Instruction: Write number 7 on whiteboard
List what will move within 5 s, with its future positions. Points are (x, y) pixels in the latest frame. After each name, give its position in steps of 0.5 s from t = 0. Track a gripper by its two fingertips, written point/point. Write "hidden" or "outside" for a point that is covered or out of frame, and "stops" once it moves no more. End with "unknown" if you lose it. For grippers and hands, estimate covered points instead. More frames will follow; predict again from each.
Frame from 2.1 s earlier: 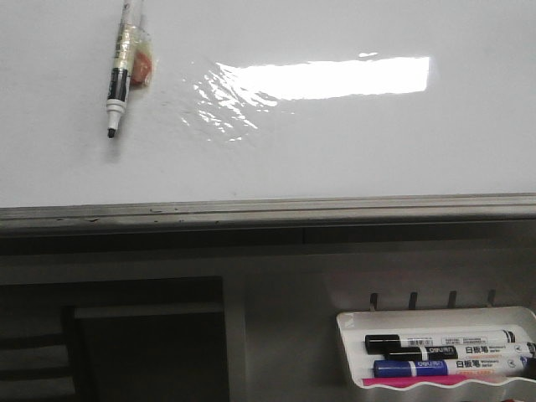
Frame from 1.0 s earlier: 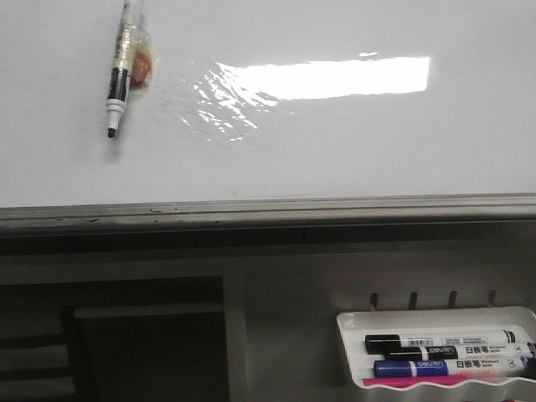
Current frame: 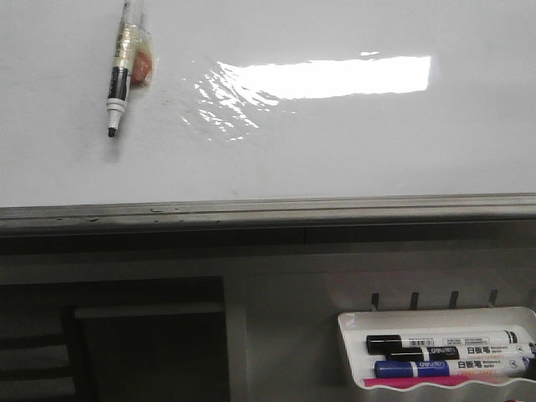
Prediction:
black whiteboard marker with taped red magnet: (124, 60) (124, 60) (124, 60) (125, 58) (131, 45) (194, 60) (300, 78) (314, 74) (316, 43) (301, 4) (291, 15)
left gripper: outside outside outside (150, 74)/(133, 28) (144, 74)/(115, 42) (189, 114)/(144, 88) (275, 143)/(224, 112) (292, 132)/(236, 105) (301, 126)/(243, 100) outside outside
right gripper: outside outside outside outside outside outside (423, 39)/(414, 2) (393, 50)/(377, 15) (375, 57)/(355, 23) outside (320, 8)/(300, 0)

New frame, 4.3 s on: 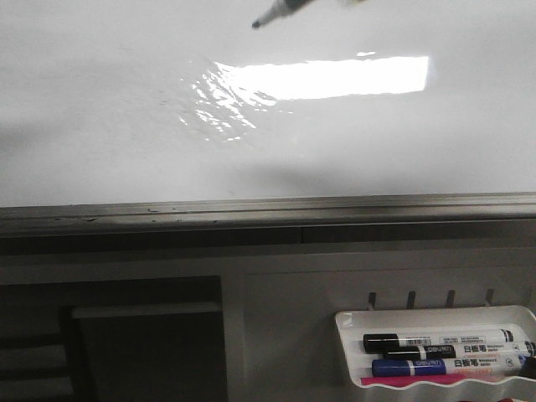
black whiteboard marker with taped red magnet: (306, 0) (295, 11) (298, 22) (312, 53) (312, 114) (339, 129) (348, 100) (357, 72) (362, 48) (357, 44) (347, 37)
left gripper: outside outside outside outside outside outside outside outside (337, 108)/(274, 98) (338, 119)/(281, 126) (332, 112)/(277, 140)
right gripper: outside outside (329, 13)/(308, 3) (344, 44)/(322, 31) (345, 106)/(325, 88) (382, 113)/(354, 88) (397, 76)/(371, 57) (412, 38)/(388, 25) (423, 8)/(401, 0) (419, 5)/(398, 0) outside

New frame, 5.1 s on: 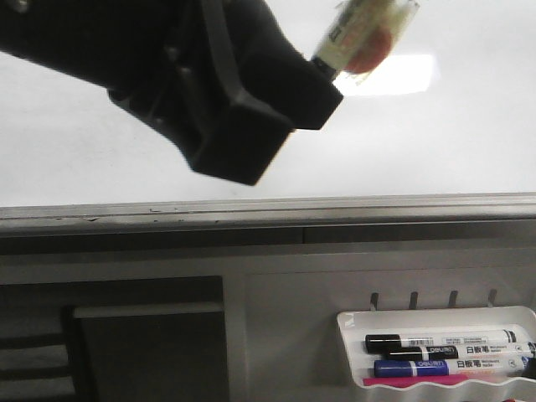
black whiteboard marker with taped red magnet: (345, 37) (154, 0) (91, 46) (110, 70) stops
left gripper: (332, 111)/(276, 142) (159, 17)/(178, 4) (107, 71)/(118, 23) (128, 100)/(146, 52) (145, 103)/(158, 57) (92, 55)/(149, 27) outside outside outside outside outside

